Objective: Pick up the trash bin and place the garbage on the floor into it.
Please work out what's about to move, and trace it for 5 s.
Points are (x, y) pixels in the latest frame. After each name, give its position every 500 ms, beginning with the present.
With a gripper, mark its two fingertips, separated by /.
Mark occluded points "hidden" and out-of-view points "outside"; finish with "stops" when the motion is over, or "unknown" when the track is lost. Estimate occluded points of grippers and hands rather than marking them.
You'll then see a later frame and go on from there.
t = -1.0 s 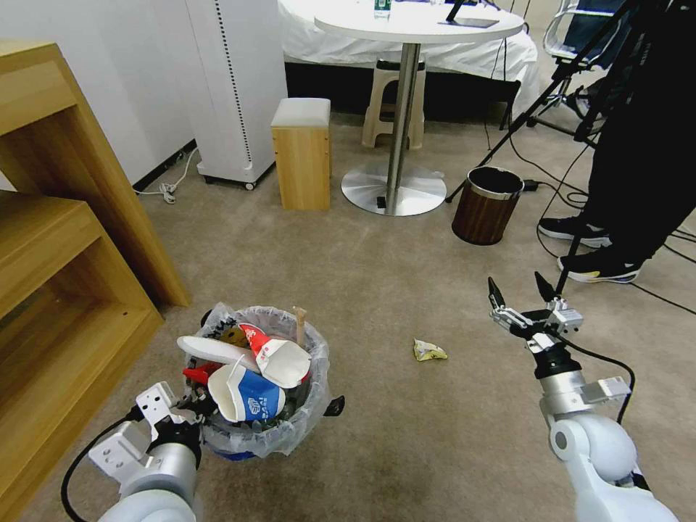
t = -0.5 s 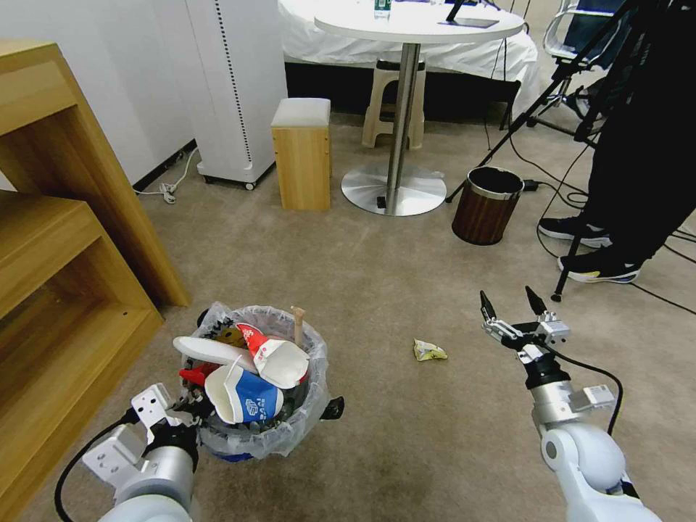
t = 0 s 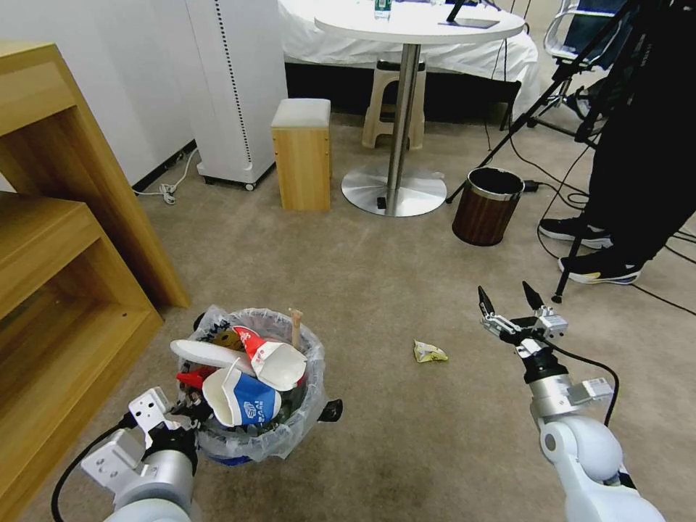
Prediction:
blue trash bin with plastic liner: (253, 387) (250, 388) (248, 389) (245, 389) (246, 389) (248, 389) (248, 390) (247, 389) (246, 389) (254, 395) (277, 403)
crumpled yellow wrapper: (430, 351) (432, 365) (435, 380) (437, 388) (438, 391) (448, 393) (447, 393) (445, 393) (442, 386) (405, 353) (338, 345)
robot's left gripper: (198, 385)/(198, 385) (197, 386)/(197, 385) (196, 387)/(196, 387) (190, 388)/(190, 388) (191, 388)/(191, 388) (193, 388)/(193, 388) (193, 389)/(193, 389) (192, 389)/(192, 389) (191, 388)/(191, 388) (197, 393)/(198, 393) (233, 400)/(233, 399)
robot's right gripper: (524, 285)/(480, 290) (522, 289)/(478, 293) (481, 347)/(446, 360) (446, 370)/(421, 387) (437, 386)/(426, 394) (440, 381)/(440, 382) (444, 386)/(436, 392) (458, 390)/(438, 405) (455, 397)/(451, 400) (400, 345)/(400, 345) (325, 364)/(325, 364)

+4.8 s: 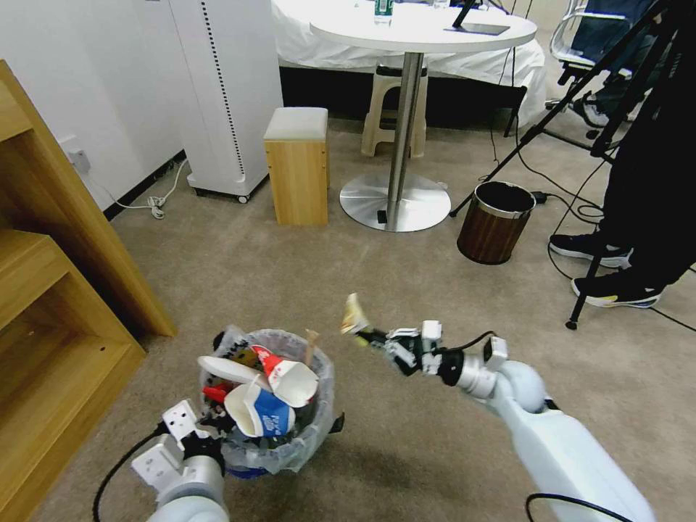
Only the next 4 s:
blue trash bin with plastic liner: (268, 403) (290, 401) (282, 400) (273, 396) (280, 397) (274, 400) (265, 400) stops
crumpled yellow wrapper: (355, 319) (314, 384) (315, 389) (313, 390) (312, 387) (301, 385) (293, 394) stops
robot's left gripper: (220, 400)/(220, 400) (240, 398)/(240, 398) (235, 400)/(235, 399) (222, 393)/(222, 393) (232, 394)/(232, 393) (223, 402)/(231, 396) (172, 349)/(213, 335) (165, 299)/(232, 299) (181, 301)/(245, 307)
robot's right gripper: (354, 336)/(354, 336) (318, 396)/(318, 396) (340, 383)/(338, 403) (377, 328)/(371, 381) (418, 314)/(409, 370) (417, 320)/(406, 376) (484, 280)/(447, 308) (603, 293)/(541, 308) (624, 298)/(556, 309)

